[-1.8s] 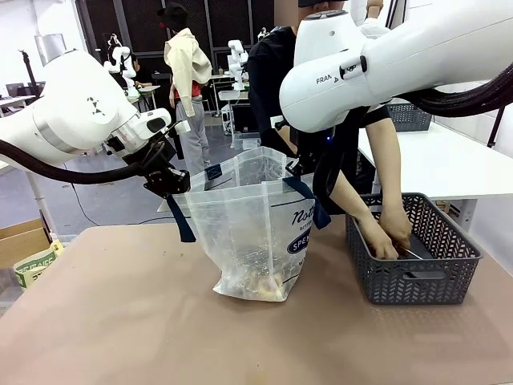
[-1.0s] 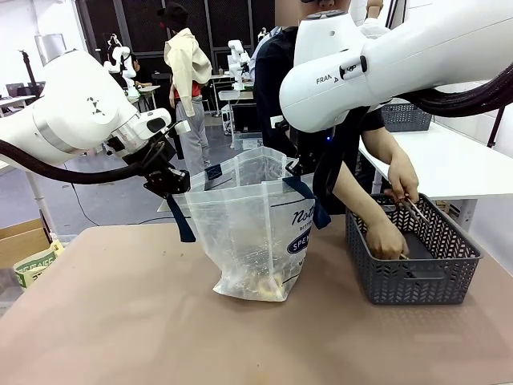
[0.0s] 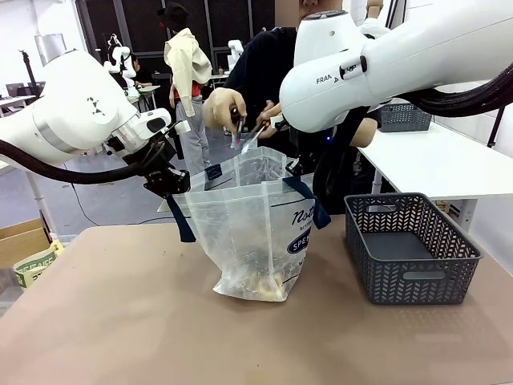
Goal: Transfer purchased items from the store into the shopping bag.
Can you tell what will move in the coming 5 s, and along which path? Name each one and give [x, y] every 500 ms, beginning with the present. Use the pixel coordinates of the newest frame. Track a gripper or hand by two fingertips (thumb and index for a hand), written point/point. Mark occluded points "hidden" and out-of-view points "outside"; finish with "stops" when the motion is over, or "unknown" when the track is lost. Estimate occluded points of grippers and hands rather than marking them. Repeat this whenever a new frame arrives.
dark gray plastic basket: [411, 249] [411, 249] [411, 249] [411, 249] [411, 249] [411, 249] [410, 247] [408, 229] [422, 172] [430, 153] [440, 146]
black and red hand tools: [237, 128] [229, 178] [241, 256] [245, 272] stops
yellow and black screwdrivers: [256, 132] [251, 168] [260, 259] [261, 278] [261, 279] stops
hand on the left: [244, 114]/[236, 131] [241, 174]/[217, 187] [249, 127]/[236, 149] [253, 140]/[243, 160] [255, 168]/[247, 183] [256, 179]/[248, 192] [257, 178]/[249, 191] [274, 173]/[271, 188] [355, 141]/[366, 168] [375, 132]/[386, 142] outside
hand on the right: [261, 116]/[259, 128] [248, 158]/[259, 179] [261, 103]/[254, 122] [300, 132]/[296, 148] [346, 182]/[349, 195] [363, 200]/[371, 212] [359, 193]/[372, 205] [380, 184]/[386, 193] [371, 144]/[382, 144] [391, 147]/[406, 147] [410, 146]/[426, 148]
robot's left gripper: [190, 209]/[189, 209] [190, 209]/[189, 209] [190, 209]/[189, 209] [190, 209]/[189, 209] [190, 209]/[189, 209] [190, 209]/[189, 209] [190, 209]/[189, 209] [190, 209]/[189, 209] [196, 206]/[195, 206] [209, 196]/[208, 196] [220, 190]/[219, 190]
robot's right gripper: [309, 192]/[309, 192] [309, 192]/[309, 192] [309, 192]/[309, 192] [309, 192]/[309, 192] [309, 192]/[309, 192] [309, 192]/[309, 192] [309, 192]/[309, 192] [309, 192]/[309, 192] [305, 193]/[304, 193] [296, 193]/[296, 193] [288, 194]/[288, 194]

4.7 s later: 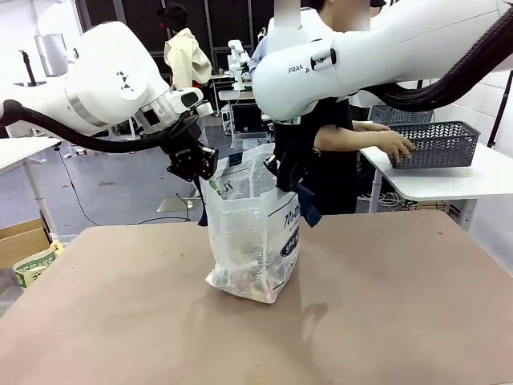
translucent shopping bag with blue handles: [253, 227] [255, 229] [258, 231] [259, 233] [260, 236] stops
dark gray plastic basket: [433, 145] [445, 147] [458, 148] [466, 149] stops
dark gray plastic basket: [402, 117] [402, 117] [402, 117] [402, 117] [402, 117] [402, 117] [402, 117] [402, 117] [402, 117] [400, 122] [420, 128]
yellow and black screwdrivers: [258, 281] [262, 284] [266, 286] stops
hand on the left: [383, 128]/[394, 132] outside outside [418, 131]/[429, 128] outside outside outside outside outside [390, 117]/[400, 121] [404, 125]/[414, 124]
hand on the right: [399, 148]/[415, 148] [417, 145]/[433, 149] [436, 143]/[450, 151] [447, 141]/[461, 149] [388, 187]/[390, 195] [348, 218]/[340, 228] [346, 218]/[339, 228] [349, 218]/[342, 228] [348, 218]/[341, 228] [340, 217]/[333, 227] [341, 216]/[334, 226]
robot's left gripper: [215, 191]/[214, 191] [219, 192]/[219, 192] [228, 194]/[227, 194] [225, 198]/[225, 198] [233, 201]/[232, 201] [242, 201]/[241, 201] [247, 200]/[240, 202] [259, 192]/[236, 200] [261, 187]/[228, 201] [268, 181]/[237, 196] [273, 190]/[242, 204]
robot's right gripper: [292, 193]/[292, 193] [288, 194]/[288, 194] [283, 191]/[283, 191] [284, 193]/[284, 193] [278, 193]/[277, 193] [270, 194]/[270, 194] stops

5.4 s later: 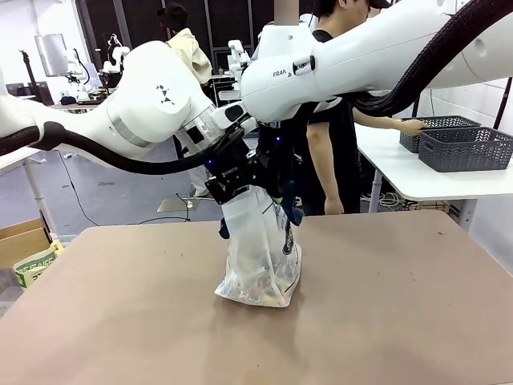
translucent shopping bag with blue handles: [261, 238] [261, 239] [261, 239] [261, 239] [261, 237] [262, 235] [262, 233] [262, 233] [262, 233] [258, 231] [240, 224]
black and red hand tools: [250, 282] [250, 282] [250, 282] [250, 282] [250, 282] [250, 282] [250, 282] [250, 282] [250, 282] [248, 279] [232, 270]
yellow and black screwdrivers: [268, 288] [268, 288] [268, 288] [268, 288] [268, 288] [268, 288] [268, 288] [268, 288] [268, 288] [265, 286] [248, 276]
hand on the right: [343, 215]/[337, 225] [343, 216]/[337, 226] [341, 216]/[334, 226] [341, 217]/[334, 227] [341, 217]/[335, 227] [343, 217]/[337, 227] [345, 218]/[339, 229] [346, 219]/[341, 229] [349, 220]/[344, 231] [351, 221]/[345, 232] [355, 223]/[350, 234]
robot's left gripper: [279, 204]/[247, 214] [270, 211]/[243, 215] [265, 213]/[253, 215] [259, 215]/[259, 215] [259, 215]/[258, 215] [259, 215]/[259, 215] [259, 215]/[259, 215] [259, 215]/[259, 215] [259, 215]/[259, 215] [258, 215]/[258, 215] [230, 199]/[230, 199]
robot's right gripper: [271, 193]/[271, 193] [272, 193]/[271, 193] [272, 193]/[271, 193] [271, 192]/[271, 192] [271, 190]/[264, 189] [291, 175]/[266, 171] [325, 164]/[293, 164] [345, 149]/[328, 157] [354, 157]/[342, 163] [351, 153]/[338, 160] [352, 153]/[339, 160]

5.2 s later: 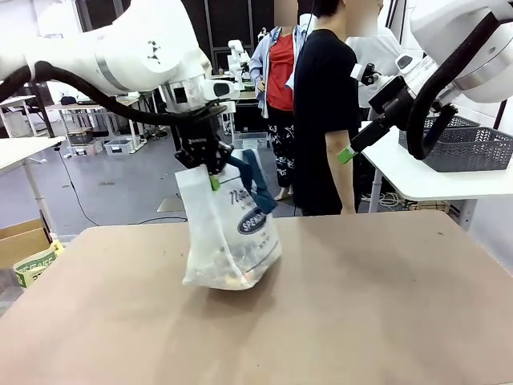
translucent shopping bag with blue handles: [228, 220] [185, 214] [139, 210] [104, 219] [92, 230] [83, 233] stops
black and red hand tools: [220, 264] [178, 253] [133, 247] [100, 260] [95, 275] [87, 281] stops
yellow and black screwdrivers: [236, 270] [192, 259] [146, 252] [114, 264] [110, 276] [103, 282] stops
robot's left gripper: [216, 190]/[215, 190] [168, 182]/[167, 182] [122, 178]/[121, 178] [84, 198]/[84, 198] [60, 221]/[59, 221] [51, 223]/[50, 222] [52, 222]/[51, 222] [52, 222]/[51, 222] [52, 222]/[51, 222] [58, 218]/[44, 218] [64, 205]/[30, 204]

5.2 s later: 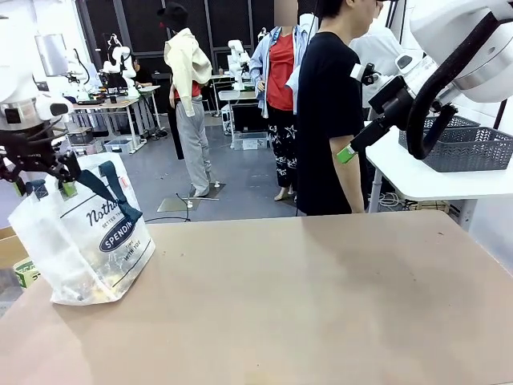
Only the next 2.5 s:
robot's left gripper: [67, 196]/[25, 195] [68, 184]/[23, 182] [89, 163]/[53, 162] [107, 146]/[82, 145] [125, 142]/[107, 142] [127, 144]/[111, 143]

